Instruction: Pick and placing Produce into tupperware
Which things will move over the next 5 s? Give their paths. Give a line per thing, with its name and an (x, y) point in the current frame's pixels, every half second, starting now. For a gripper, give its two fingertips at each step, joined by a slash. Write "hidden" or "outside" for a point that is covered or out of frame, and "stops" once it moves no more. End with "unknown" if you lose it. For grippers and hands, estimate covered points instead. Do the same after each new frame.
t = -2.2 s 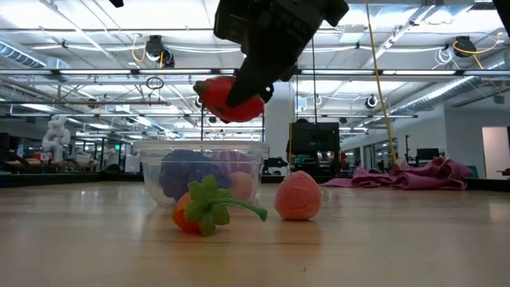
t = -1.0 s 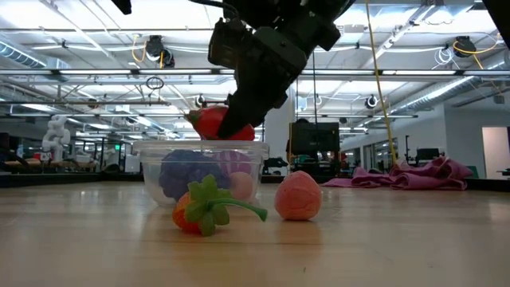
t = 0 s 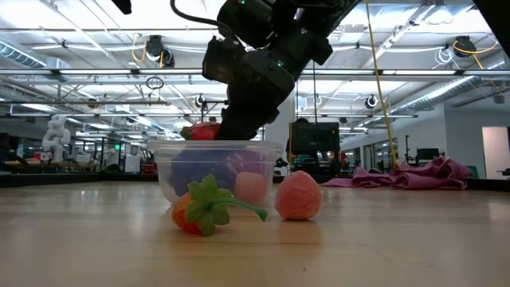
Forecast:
red toy pepper: (212, 141) (213, 142) (214, 149) (216, 158) (218, 167) stops
robot's left gripper: (129, 16)/(129, 11) (130, 16)/(130, 11) (131, 15)/(130, 11) (132, 15)/(131, 11) outside (178, 48)/(170, 30) (196, 135)/(181, 131) (201, 118)/(177, 106) (203, 122)/(170, 103) (212, 165)/(172, 164) (217, 186)/(183, 197)
robot's right gripper: (212, 150)/(211, 157) (213, 151)/(212, 158) (212, 147)/(211, 155) (260, 23)/(251, 52) outside outside outside outside outside outside outside

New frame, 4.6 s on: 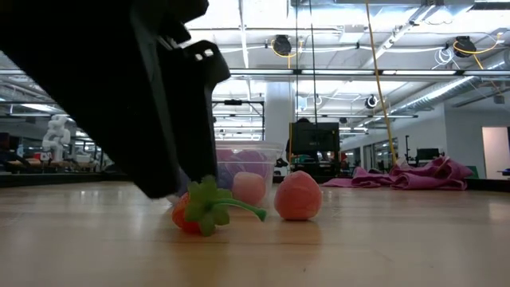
orange-red toy strawberry: (202, 208) (194, 208) (180, 209) (180, 209) (181, 209) (183, 141) (216, 58) (237, 60) (246, 101) (257, 132) hidden
robot's left gripper: (211, 178)/(171, 184) (213, 202)/(178, 221) (206, 231)/(168, 261) (191, 232)/(155, 260) (181, 234)/(153, 254) (181, 192)/(160, 195) (241, 18)/outside (236, 90)/(236, 84) (249, 109)/(250, 106) (261, 139)/(262, 139) (256, 155)/(258, 156)

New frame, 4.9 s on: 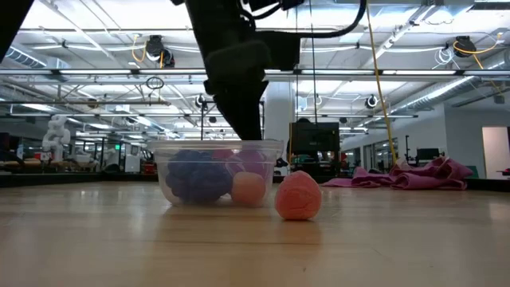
robot's left gripper: (258, 149)/(259, 150) (257, 155)/(260, 157) (253, 119)/(256, 115) (188, 13)/outside (168, 25)/(164, 15) (158, 6)/outside stops
robot's right gripper: outside outside outside outside outside/(370, 13) (357, 123)/(324, 162) (317, 129)/(300, 165) (313, 186)/(300, 207) (299, 183)/(290, 203) (298, 186)/(291, 202) (315, 199)/(308, 208)

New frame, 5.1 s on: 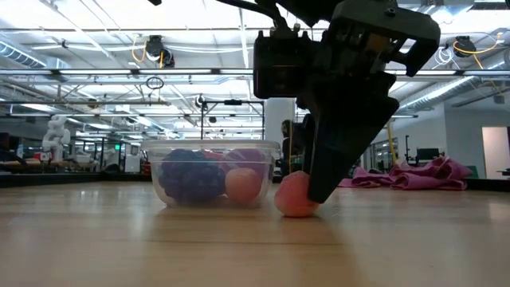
pink toy peach: (298, 195) (298, 195) (298, 195) (298, 195) (298, 195) (300, 183) (306, 155) (311, 127) (303, 111) (273, 113) (244, 116)
robot's right gripper: (315, 199)/(309, 208) (326, 199)/(316, 210) (326, 194)/(312, 209) (308, 189)/(297, 204) (302, 187)/(294, 203) (301, 188)/(294, 202) (303, 191)/(298, 201) (340, 177)/(330, 196) (297, 53)/(289, 81) (247, 66)/(245, 82) (244, 107)/(244, 119)

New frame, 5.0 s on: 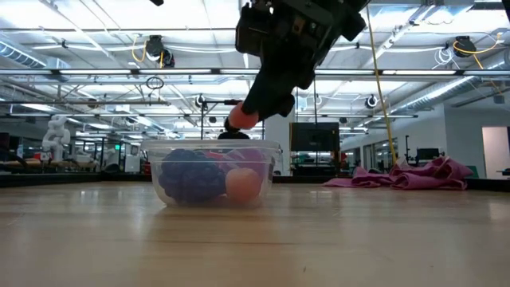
pink toy peach: (244, 116) (246, 126) (241, 133) (240, 136) (246, 143) (251, 156) (252, 161) hidden hidden hidden hidden
robot's right gripper: (244, 107)/(244, 119) (249, 122)/(248, 132) (243, 128)/(241, 136) (241, 132)/(240, 139) (243, 134)/(242, 141) (245, 153)/(244, 158) (246, 151)/(243, 158) (238, 100)/(236, 113) outside/(394, 40) outside outside

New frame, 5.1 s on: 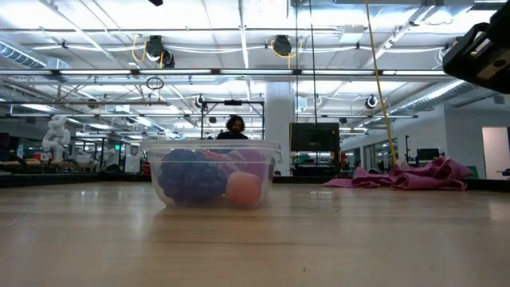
red toy strawberry: hidden hidden hidden hidden (504, 207) (461, 203) (445, 201) (439, 200) stops
robot's right gripper: outside outside outside outside outside/(486, 206) outside/(472, 211) (490, 204)/(449, 209) (496, 201)/(455, 209) (498, 214)/(454, 224) (473, 199)/(437, 212) (440, 182)/(412, 196)

